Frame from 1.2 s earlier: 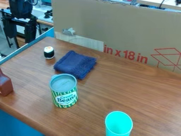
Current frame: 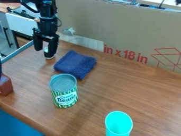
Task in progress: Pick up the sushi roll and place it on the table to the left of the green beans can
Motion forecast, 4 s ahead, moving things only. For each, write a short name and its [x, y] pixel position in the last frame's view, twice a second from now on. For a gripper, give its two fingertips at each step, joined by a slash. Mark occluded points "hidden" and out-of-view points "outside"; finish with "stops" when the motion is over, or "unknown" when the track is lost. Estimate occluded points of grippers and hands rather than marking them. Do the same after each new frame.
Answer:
sushi roll: [49, 53] [49, 53] [49, 53] [43, 55] [32, 59] [24, 64] [27, 72] [30, 80] [33, 88]
robot gripper: [38, 51]/[50, 57] [41, 52]/[52, 58] [44, 54]/[54, 58] [39, 58]/[48, 61] [28, 63]/[38, 66] [19, 68]/[30, 71] [22, 76]/[33, 79] [25, 83]/[36, 86] [29, 91]/[39, 94]

